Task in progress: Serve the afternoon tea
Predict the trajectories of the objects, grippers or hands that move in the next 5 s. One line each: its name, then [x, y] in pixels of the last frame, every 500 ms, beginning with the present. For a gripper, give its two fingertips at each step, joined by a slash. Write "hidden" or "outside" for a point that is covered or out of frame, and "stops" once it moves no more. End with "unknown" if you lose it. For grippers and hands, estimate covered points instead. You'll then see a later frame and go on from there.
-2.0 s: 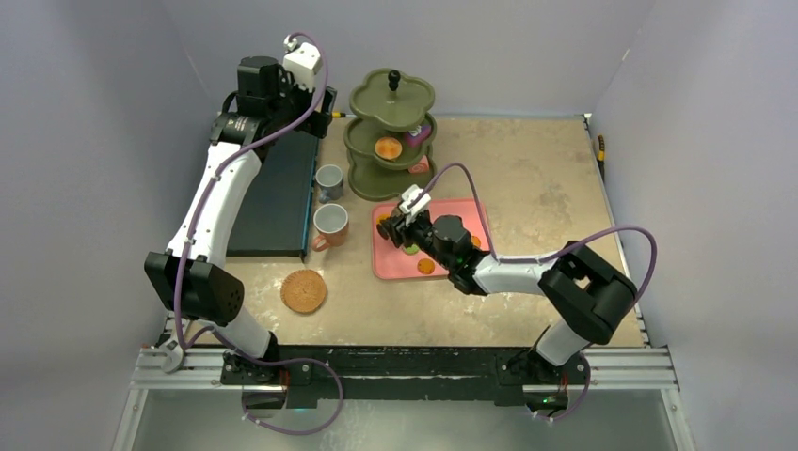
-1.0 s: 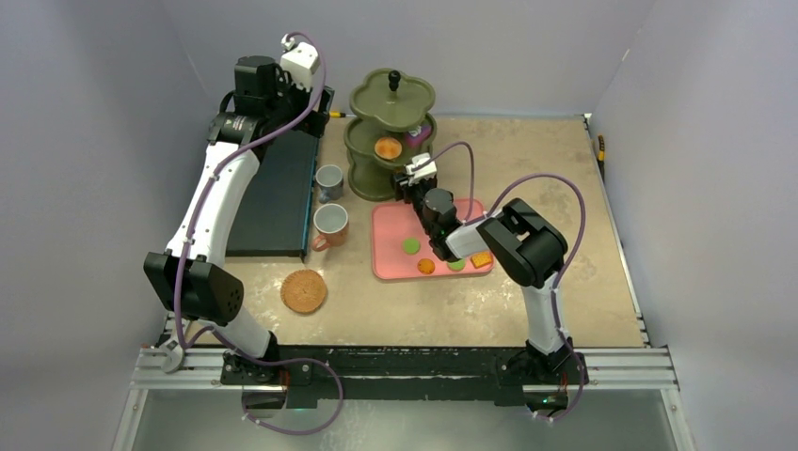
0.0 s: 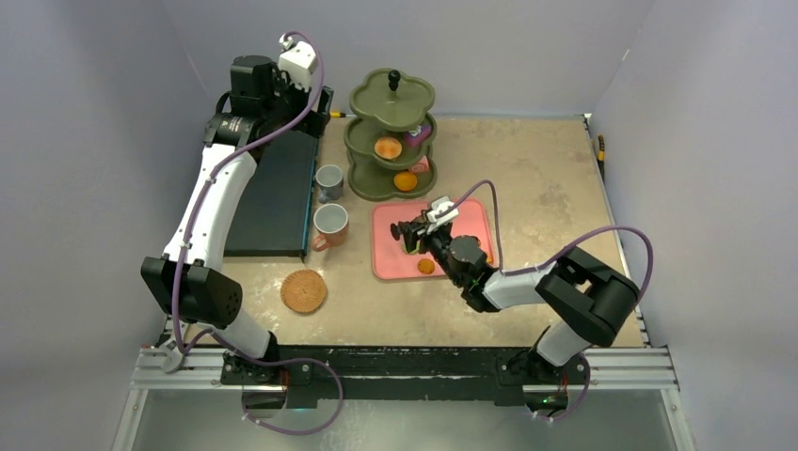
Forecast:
black-tipped metal tongs: [404, 233] [407, 245] [405, 242] [380, 205] [373, 192] [372, 188] [383, 199] [409, 234] [421, 255] [423, 262] [425, 263]
round green cookie: [410, 247] hidden hidden hidden hidden hidden hidden [375, 187] stops
robot's right gripper: [399, 220]/[419, 210] [400, 235]/[420, 224] [403, 232]/[417, 224] [367, 186]/[380, 180] [369, 176]/[383, 172] [366, 173]/[386, 169] [379, 182]/[402, 176] [409, 225]/[433, 220] [419, 245]/[443, 240] [419, 249]/[442, 245] [420, 251]/[437, 247]

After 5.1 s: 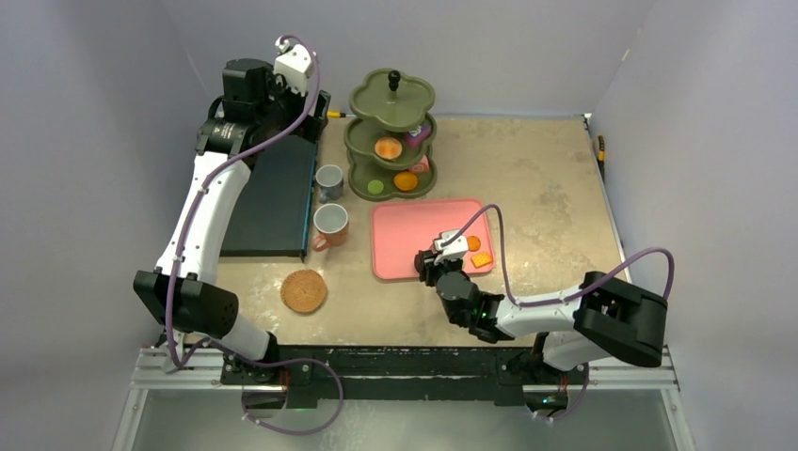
black-tipped metal tongs: [425, 263] [409, 244] [361, 164] [357, 151] [358, 148] [359, 146] [377, 167] [429, 217] [446, 241] [450, 247] [454, 248]
robot's right gripper: [420, 251]/[434, 247] [403, 231]/[417, 226] [356, 149]/[369, 144] [349, 136]/[363, 132] [352, 133]/[366, 129] [353, 128]/[375, 123] [370, 154]/[392, 147] [429, 202]/[451, 200] [447, 232]/[468, 233] [451, 233]/[474, 236] [455, 233]/[478, 235]

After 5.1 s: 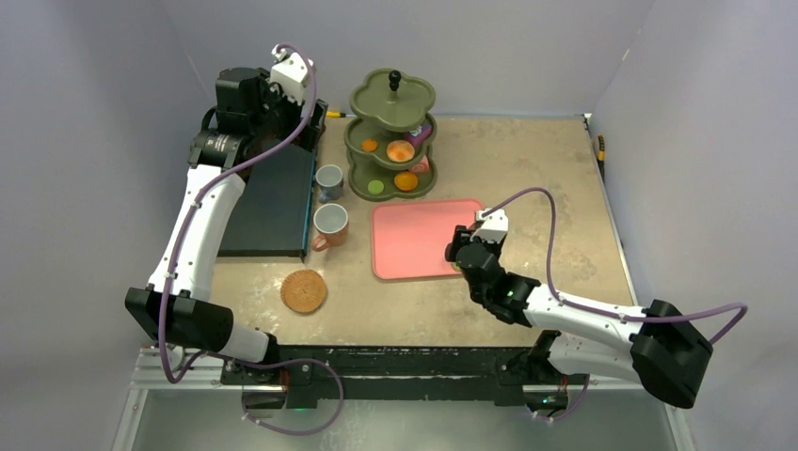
black-tipped metal tongs: [455, 248] [451, 250] [435, 248] [435, 249] [428, 216] [401, 140] [372, 105] [373, 104] [375, 103] [391, 135] [431, 192]
robot's right gripper: [456, 235]/[479, 237] [449, 241]/[472, 242] [431, 236]/[454, 236] [432, 238]/[454, 238] [432, 234]/[445, 233] [399, 98]/[415, 96] [361, 86]/[375, 82] [366, 78]/[380, 75] [361, 79]/[384, 73] [388, 119]/[411, 111] [441, 207]/[462, 205]

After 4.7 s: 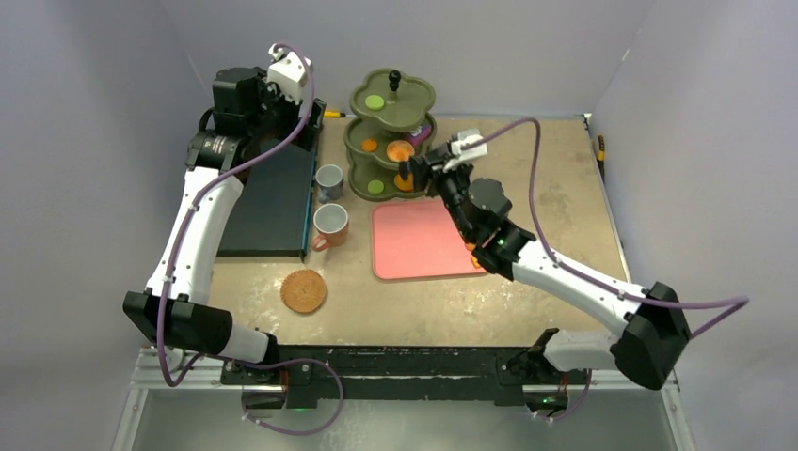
black-tipped metal tongs: [414, 171] [441, 206] [461, 229] [465, 230] [465, 230] [463, 226] [452, 179] [429, 91] [417, 82] [435, 101] [463, 157]
small orange cookie: [473, 243] hidden hidden hidden hidden [463, 243] hidden hidden hidden hidden [416, 91]
robot's right gripper: [411, 154]/[434, 149] [450, 220]/[471, 220] [464, 216]/[485, 218] [468, 220]/[490, 223] [466, 216]/[487, 219] [464, 215]/[478, 217] [455, 166]/[469, 167] [426, 54]/[441, 54] [416, 64]/[430, 63] [419, 62]/[442, 60] [465, 137]/[488, 138]

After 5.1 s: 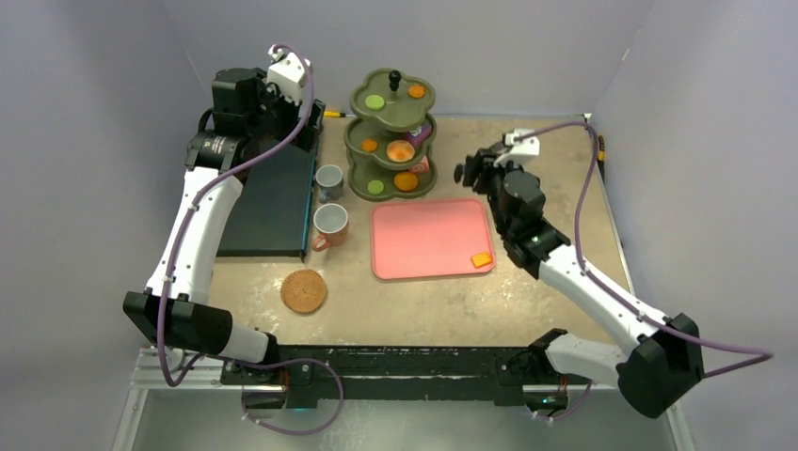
black-tipped metal tongs: [469, 172] [474, 208] [476, 236] [467, 242] [449, 239] [442, 237] [443, 241] [442, 243] [436, 239] [434, 189] [432, 136]
robot's right gripper: [469, 155]/[491, 156] [479, 210]/[499, 214] [477, 225]/[495, 228] [471, 232]/[490, 236] [452, 228]/[471, 231] [439, 220]/[459, 222] [443, 232]/[464, 234] [440, 229]/[461, 232] [433, 225]/[451, 226] [437, 213]/[451, 213] [436, 154]/[451, 153]

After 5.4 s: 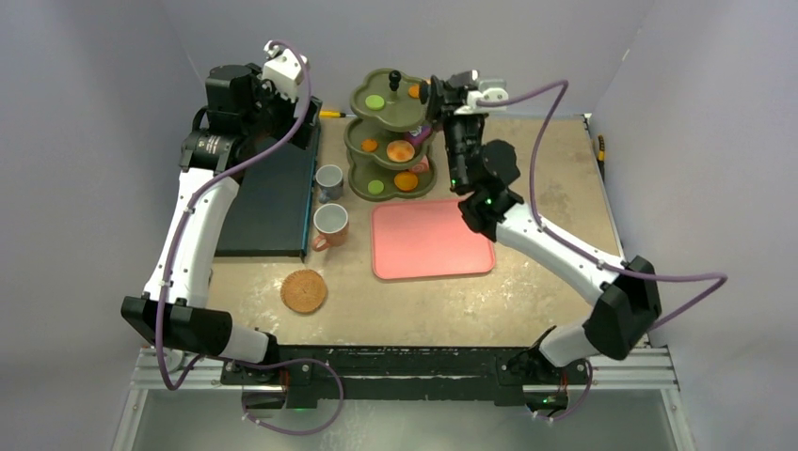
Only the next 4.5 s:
black-tipped metal tongs: [431, 97] [411, 97] [399, 103] [416, 113] [442, 159] [436, 217] [426, 227] [423, 226] [418, 222] [418, 221]
robot's left gripper: [278, 101]/[317, 123] [277, 104]/[316, 125] [277, 106]/[316, 127] [276, 107]/[316, 127] [265, 104]/[308, 124] stops
robot's right gripper: [433, 76]/[449, 75] [390, 90]/[404, 87] [392, 84]/[415, 79] [398, 89]/[423, 82] [452, 147]/[473, 147] [434, 203]/[446, 210] [433, 230]/[443, 244] [420, 212]/[431, 235] [429, 213]/[445, 237] [489, 193]/[496, 198]

